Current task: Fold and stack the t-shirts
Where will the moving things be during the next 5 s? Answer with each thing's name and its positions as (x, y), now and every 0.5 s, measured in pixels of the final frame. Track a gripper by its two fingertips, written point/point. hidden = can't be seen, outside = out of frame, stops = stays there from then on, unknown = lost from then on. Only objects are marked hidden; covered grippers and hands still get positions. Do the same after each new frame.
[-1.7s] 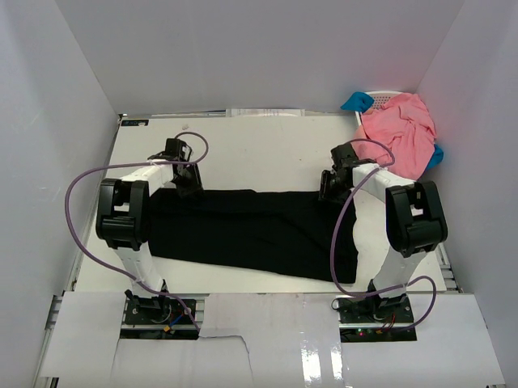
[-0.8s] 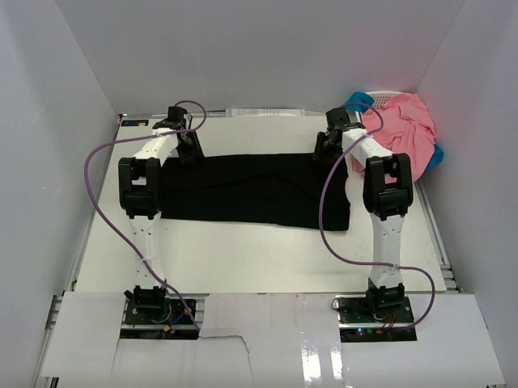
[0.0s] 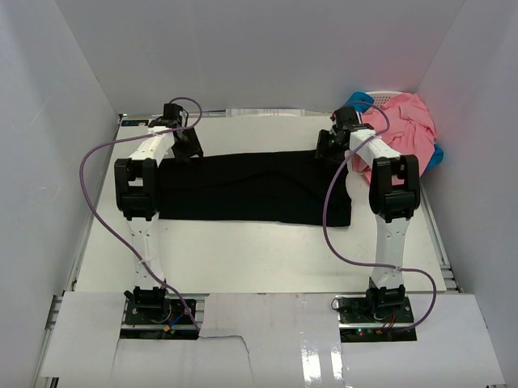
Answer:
robot's left gripper: (191, 162)/(203, 157) (190, 157)/(202, 153) (189, 160)/(201, 156) (190, 163)/(202, 159) (192, 164)/(204, 160) (193, 167)/(205, 163) (193, 167)/(205, 163) (168, 161)/(181, 154) (154, 170)/(165, 160) (155, 172)/(164, 161) (153, 167)/(162, 157)
robot's right gripper: (313, 162)/(325, 165) (308, 161)/(318, 164) (306, 164)/(313, 166) (308, 165)/(308, 165) (301, 180)/(301, 180) (286, 200)/(286, 200) (284, 199)/(293, 202) (296, 186)/(308, 188) (266, 182)/(274, 182) (248, 196)/(248, 196) (249, 200)/(249, 200)

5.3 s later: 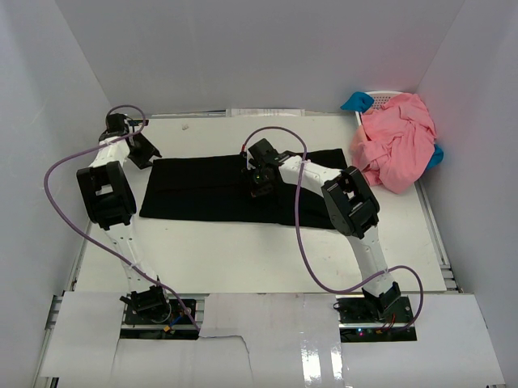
robot's left gripper: (153, 164)/(160, 156) (153, 164)/(159, 157) (157, 164)/(159, 162) (156, 154)/(156, 154) (150, 152)/(159, 142) (150, 146)/(160, 135) (192, 145)/(204, 138) (187, 158)/(198, 151) (186, 171)/(198, 164) (181, 180)/(193, 173) (183, 205)/(195, 195)
robot's right gripper: (249, 200)/(249, 200) (249, 200)/(249, 200) (249, 200)/(249, 200) (249, 200)/(249, 200) (245, 201)/(250, 199) (259, 208)/(265, 207) (293, 208)/(298, 207) (310, 208)/(314, 208) (315, 211)/(319, 212) (313, 200)/(317, 200) (307, 173)/(311, 174)

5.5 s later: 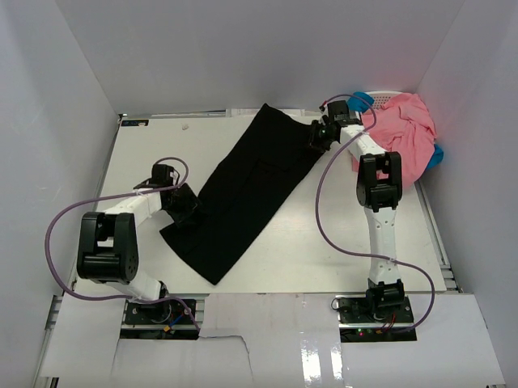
black t-shirt: (241, 194) (251, 200) (255, 201) (254, 200) (254, 200) (253, 200) (246, 199) (233, 195) stops
robot's left gripper: (196, 222)/(208, 212) (219, 248)/(231, 238) (239, 267)/(252, 257) (249, 146)/(263, 140) (250, 140)/(262, 138) (252, 139)/(263, 137) (245, 146)/(256, 144) (218, 142)/(229, 137) (226, 132)/(237, 126) (204, 191)/(218, 184) (199, 222)/(214, 212)
robot's right gripper: (303, 150)/(306, 152) (298, 144)/(301, 146) (292, 140)/(295, 142) (297, 132)/(301, 134) (303, 142)/(308, 143) (296, 157)/(301, 158) (286, 158)/(291, 159) (268, 158)/(273, 159) (274, 142)/(281, 142) (262, 245)/(274, 241) (258, 275)/(270, 271)

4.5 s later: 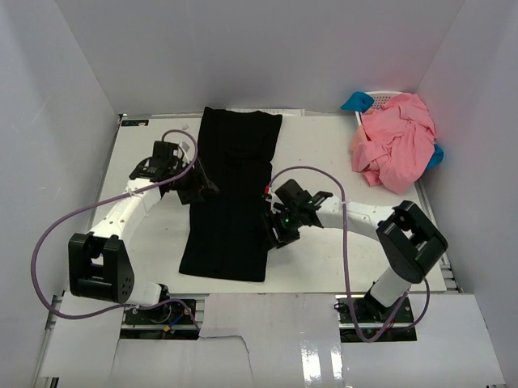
robot's left gripper: (204, 198)/(218, 190) (198, 223)/(213, 213) (192, 240)/(208, 229) (192, 246)/(209, 236) (196, 254)/(212, 243) (196, 264)/(213, 254) (196, 278)/(215, 269) (195, 282)/(212, 273) (197, 280)/(212, 270) (199, 278)/(209, 270) (198, 279)/(208, 273)
robot's right gripper: (264, 249)/(276, 246) (258, 277)/(270, 274) (249, 279)/(260, 278) (261, 277)/(261, 277) (273, 281)/(273, 281) (283, 280)/(284, 280) (275, 277)/(286, 276) (282, 269)/(294, 269) (282, 272)/(289, 272) (283, 272)/(283, 272) (283, 272)/(283, 272)

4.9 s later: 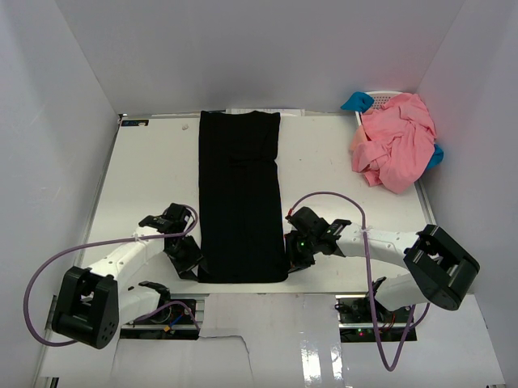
black t-shirt: (241, 200) (241, 200) (241, 196) (240, 185) (240, 176) (240, 169) (240, 163) stops
robot's left gripper: (198, 279)/(208, 272) (204, 276)/(204, 276) (210, 265)/(210, 265) (207, 236)/(207, 236) (208, 202)/(208, 202) (209, 171)/(209, 171) (208, 163)/(208, 163) (199, 161)/(199, 161) (204, 161)/(204, 161) (207, 154)/(207, 154) (207, 154)/(207, 154)
robot's right gripper: (283, 272)/(283, 272) (282, 272)/(282, 272) (278, 266)/(278, 266) (270, 234)/(270, 234) (263, 204)/(263, 204) (268, 180)/(268, 180) (268, 162)/(268, 162) (266, 160)/(266, 160) (269, 160)/(269, 160) (273, 149)/(273, 149) (272, 155)/(272, 155)

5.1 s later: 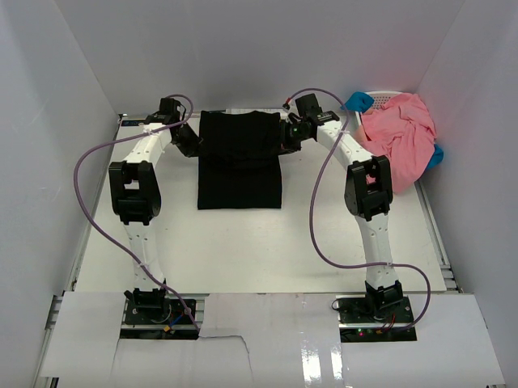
robot's left gripper: (207, 154)/(207, 154) (203, 155)/(203, 155) (202, 154)/(202, 154) (205, 152)/(206, 151) (175, 139)/(184, 130) (229, 176)/(230, 175) (241, 192)/(241, 192) (245, 196)/(245, 196) (244, 208)/(244, 208) (239, 210)/(239, 210) (199, 193)/(215, 182)
robot's right gripper: (271, 154)/(271, 154) (269, 154)/(269, 154) (266, 151)/(266, 151) (267, 147)/(278, 150) (269, 151)/(281, 154) (251, 165)/(251, 165) (250, 170)/(250, 170) (250, 159)/(250, 159) (255, 139)/(255, 139) (255, 127)/(265, 126) (274, 199)/(290, 202)

